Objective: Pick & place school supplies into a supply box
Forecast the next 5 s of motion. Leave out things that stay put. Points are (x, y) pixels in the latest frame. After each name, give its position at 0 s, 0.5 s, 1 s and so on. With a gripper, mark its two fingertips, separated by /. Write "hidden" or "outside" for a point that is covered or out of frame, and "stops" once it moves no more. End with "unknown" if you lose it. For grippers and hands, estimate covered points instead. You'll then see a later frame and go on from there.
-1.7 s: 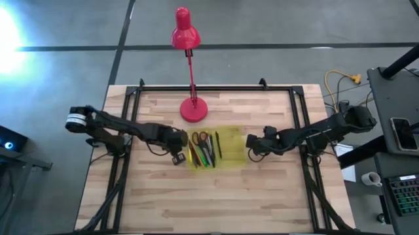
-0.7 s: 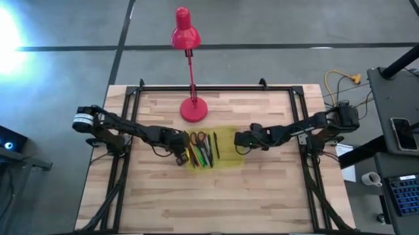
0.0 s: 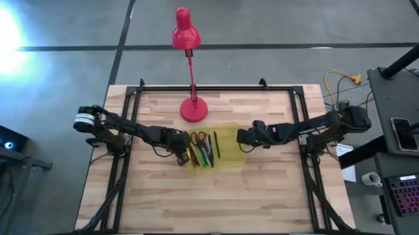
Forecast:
translucent yellow supply box: (214, 147) (213, 145) (213, 144) (214, 144) (212, 147) (212, 152) (214, 153) (217, 155) (219, 156) (220, 158) (222, 161)
robot's left gripper: (185, 150)/(186, 151) (186, 150)/(186, 151) (189, 150)/(189, 151) (194, 149)/(194, 150) (194, 150)/(194, 150) (182, 147)/(183, 147) (196, 153)/(196, 153) (202, 155)/(202, 155) (203, 156)/(203, 156) (207, 153)/(207, 154) (211, 157)/(211, 158)
robot's right gripper: (241, 140)/(242, 141) (242, 138)/(243, 138) (234, 131)/(235, 131) (226, 129)/(227, 129) (207, 147)/(208, 147) (205, 161)/(206, 161) (206, 159)/(207, 159) (211, 161)/(212, 160) (211, 163)/(212, 163) stops

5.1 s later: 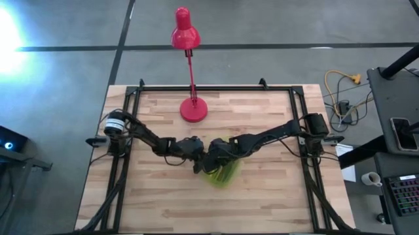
translucent yellow supply box: (223, 162) (224, 163) (225, 164) (228, 166) (230, 168) (231, 168) (233, 171) (235, 172) (236, 173) (237, 175) (239, 176)
robot's left gripper: (210, 158)/(210, 158) (199, 156)/(199, 157) (198, 152)/(198, 153) (204, 151)/(204, 152) (207, 155)/(208, 156) (214, 155)/(214, 155) (223, 162)/(223, 163) (219, 165)/(219, 165) (221, 162)/(221, 162) (226, 164)/(226, 164) (227, 169)/(227, 169)
robot's right gripper: (212, 165)/(213, 164) (212, 165)/(213, 164) (217, 162)/(218, 162) (217, 163)/(218, 162) (222, 166)/(223, 165) (228, 168)/(229, 167) (233, 171)/(234, 170) stops

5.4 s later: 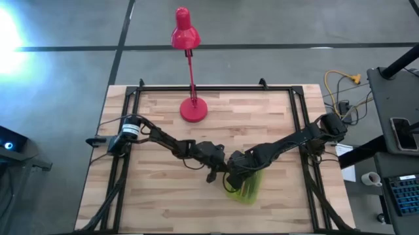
translucent yellow supply box: (244, 179) (245, 172) (245, 169) (245, 169) (247, 171) (249, 174) (250, 174) (248, 175) (247, 174) (244, 169) (240, 164)
robot's left gripper: (230, 174)/(230, 174) (228, 174)/(228, 174) (228, 174)/(228, 174) (229, 166)/(229, 166) (230, 167)/(230, 167) (234, 169)/(234, 169) (236, 170)/(236, 171) (235, 169)/(235, 170) (227, 158)/(227, 158) (229, 157)/(229, 157) (225, 159)/(225, 159)
robot's right gripper: (237, 173)/(238, 172) (235, 171)/(236, 170) (247, 170)/(248, 169) (245, 171)/(247, 170) (245, 172)/(246, 171) (246, 174)/(248, 173) (246, 174)/(248, 173) (245, 174)/(246, 173) (244, 173)/(245, 172) (238, 164)/(239, 163) (255, 164)/(256, 164)

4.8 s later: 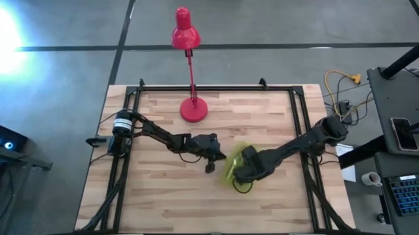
translucent yellow supply box: (242, 166) (238, 159) (237, 157) stops
robot's left gripper: (226, 158)/(226, 158) (224, 166)/(224, 166) (221, 166)/(221, 166) (214, 156)/(214, 156) (218, 157)/(218, 157) (222, 157)/(222, 158) (222, 159)/(222, 159) (216, 161)/(216, 161) (221, 158)/(221, 158) (219, 157)/(219, 157) (222, 159)/(222, 159)
robot's right gripper: (250, 165)/(252, 164) (248, 157)/(250, 157) (243, 149)/(244, 148) (232, 153)/(233, 153) stops

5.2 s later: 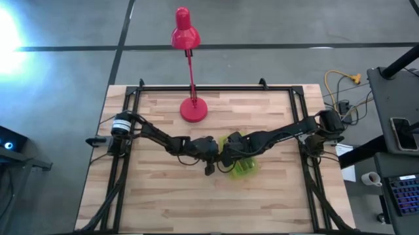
robot's left gripper: (224, 158)/(224, 158) (226, 157)/(226, 157) (226, 157)/(226, 157) (224, 163)/(224, 163) (225, 162)/(225, 162) (227, 158)/(227, 158) (227, 160)/(227, 160) (224, 161)/(224, 161) (207, 154)/(207, 155) (194, 144)/(194, 144) (195, 144)/(195, 144)
robot's right gripper: (232, 155)/(233, 154) (231, 156)/(233, 155) (231, 157)/(232, 156) (232, 155)/(233, 154) (233, 155)/(234, 154) (233, 156)/(234, 155) (231, 156)/(232, 156) (231, 156)/(232, 156) (230, 150)/(231, 149) (240, 144)/(241, 143) (236, 155)/(238, 154)

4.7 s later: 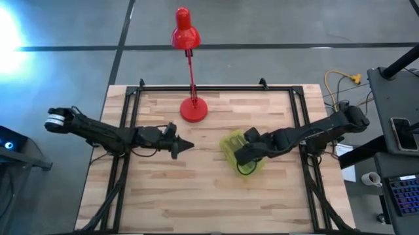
robot's left gripper: (194, 145)/(194, 145) (196, 144)/(196, 144) (197, 145)/(197, 145) (198, 147)/(198, 147) (198, 148)/(198, 148) (199, 147)/(199, 147) (199, 147)/(199, 147) (199, 147)/(199, 147) (204, 149)/(204, 149) (229, 158)/(229, 158) (228, 161)/(228, 162)
robot's right gripper: (244, 149)/(245, 148) (235, 158)/(236, 157) (226, 144)/(228, 143) (233, 141)/(235, 140) (236, 136)/(237, 135) (250, 149)/(251, 147) (274, 142)/(275, 140) (287, 142)/(288, 140) (287, 141)/(288, 139) (286, 141)/(287, 139) (279, 149)/(280, 148)

